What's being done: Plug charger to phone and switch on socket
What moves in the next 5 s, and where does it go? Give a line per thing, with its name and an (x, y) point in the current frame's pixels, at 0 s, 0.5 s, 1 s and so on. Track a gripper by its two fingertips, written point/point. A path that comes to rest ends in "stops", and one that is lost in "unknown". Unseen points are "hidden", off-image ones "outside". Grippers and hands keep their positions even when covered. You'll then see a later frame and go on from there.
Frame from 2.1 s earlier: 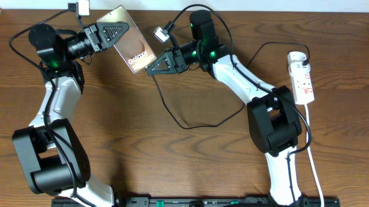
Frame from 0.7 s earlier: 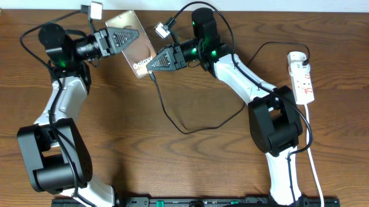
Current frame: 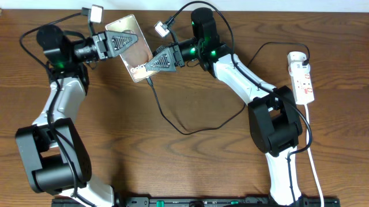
Galaxy smartphone: (132, 48) (100, 48) (95, 57) (115, 79) (128, 103) (132, 111) (132, 112) (132, 113) (133, 114) stops
black charging cable: (240, 112) (224, 109) (224, 111) (240, 117) (252, 119) (255, 120) stops
robot's left gripper: (135, 37)/(135, 37) (91, 36)/(91, 36) (89, 36)/(88, 36) (114, 67)/(114, 67) (127, 99)/(127, 98) (129, 104)/(129, 103) (128, 105)/(130, 101) (129, 109)/(132, 100) (128, 111)/(132, 100) (125, 117)/(130, 104) (123, 120)/(129, 107)
robot's right gripper: (147, 67)/(146, 63) (155, 59)/(155, 57) (188, 62)/(203, 73) (228, 54)/(259, 56) (239, 62)/(273, 65) stops

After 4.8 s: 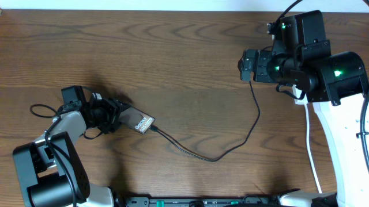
robot's left gripper: (124, 120)/(129, 107) (123, 122)/(128, 109) (122, 125)/(128, 111) (121, 128)/(127, 114) (116, 132)/(124, 118) (87, 122)/(101, 105) (90, 93)/(112, 81) (107, 82)/(135, 77) stops
robot's right gripper: (240, 65)/(274, 67) (240, 65)/(274, 67) (240, 65)/(274, 67) (240, 65)/(274, 68) (240, 65)/(274, 68) (238, 65)/(272, 68) (238, 65)/(272, 68) (240, 68)/(274, 71) (244, 68)/(278, 71) (297, 60)/(331, 70) (316, 68)/(339, 76)

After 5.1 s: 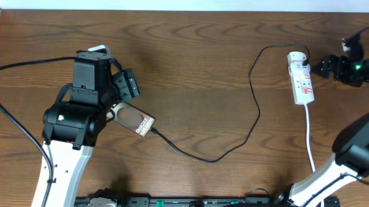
robot's right gripper: (312, 69)/(334, 76) (306, 65)/(327, 66) (295, 65)/(316, 67) (290, 71)/(309, 74) (289, 70)/(308, 74) stops

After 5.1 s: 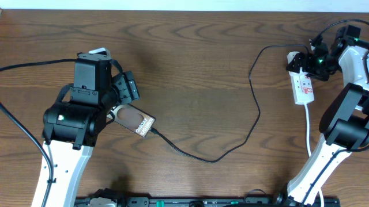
robot's left gripper: (104, 86)/(132, 80) (104, 86)/(132, 80) (104, 87)/(132, 81) (104, 88)/(132, 82) (104, 88)/(132, 82) (104, 88)/(132, 82) (90, 124)/(119, 118) (85, 107)/(110, 104) (91, 120)/(113, 113) (94, 120)/(118, 115) (98, 118)/(124, 117)
robot's right gripper: (287, 69)/(306, 75) (288, 68)/(305, 75) (300, 60)/(321, 70) (334, 51)/(365, 70) (334, 53)/(366, 73) stops

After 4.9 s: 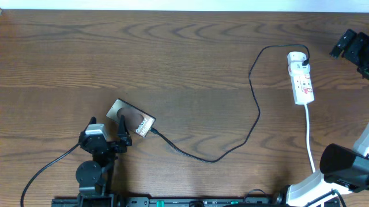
robot's right gripper: (334, 53)/(366, 74) (334, 53)/(366, 74) (334, 53)/(366, 74) (331, 16)/(365, 34) (289, 58)/(324, 62) (275, 104)/(307, 105) (270, 116)/(301, 118) stops

